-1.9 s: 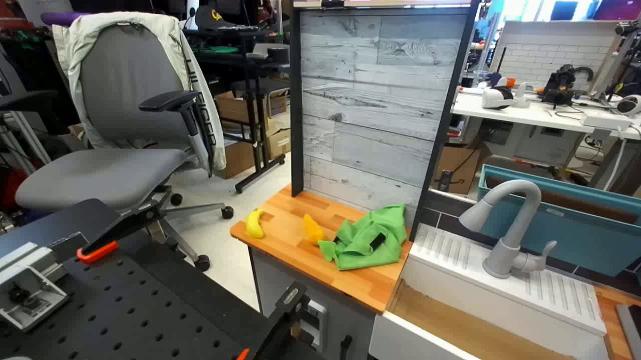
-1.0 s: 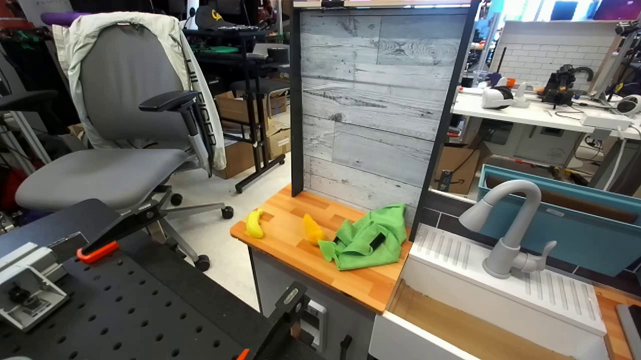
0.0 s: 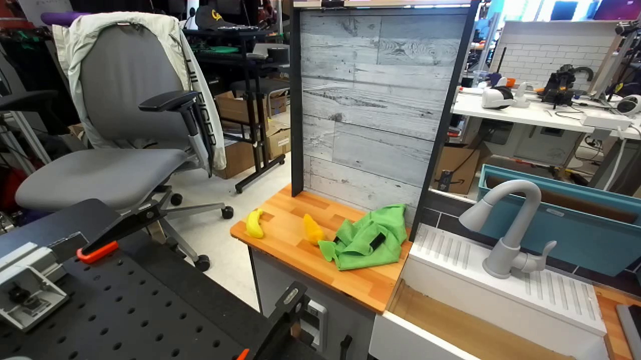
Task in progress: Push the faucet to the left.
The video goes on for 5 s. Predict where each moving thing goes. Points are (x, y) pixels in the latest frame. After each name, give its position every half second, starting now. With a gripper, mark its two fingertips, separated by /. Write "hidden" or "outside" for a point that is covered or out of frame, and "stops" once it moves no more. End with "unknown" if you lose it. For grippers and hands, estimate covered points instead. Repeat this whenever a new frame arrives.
gripper: outside outside outside outside (315, 0)/(275, 2) (385, 58)/(347, 49) (426, 110)/(388, 90) (466, 150)/(427, 123) (488, 175)/(449, 147) (509, 200)/(469, 168) (516, 219)/(477, 186)

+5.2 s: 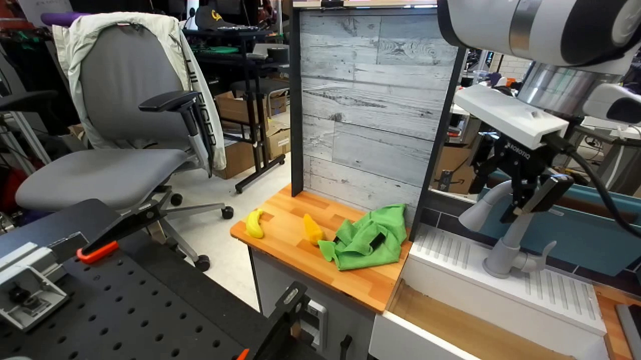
gripper: (505, 221)/(474, 194) (482, 216)/(470, 206) (485, 217)/(473, 206) (490, 221)/(477, 210) (494, 223)/(480, 212) (495, 223)/(481, 212) (495, 223)/(481, 212) (493, 223)/(479, 211) (490, 220)/(476, 209) (483, 214)/(471, 203) (480, 210)/(469, 200)

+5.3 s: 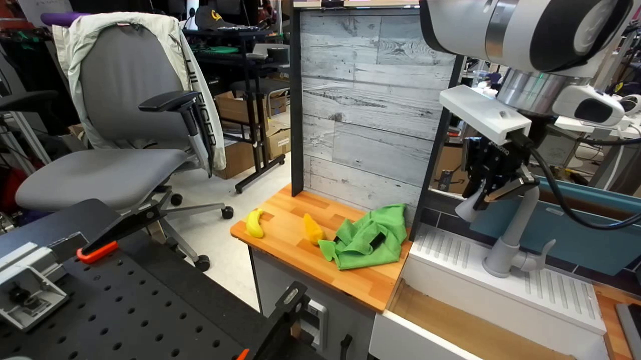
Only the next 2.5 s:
gripper: (479, 209)/(468, 198) (474, 189)/(465, 179) (470, 164)/(456, 148) (485, 168)/(460, 141) (495, 177)/(466, 149) (534, 184)/(495, 152)

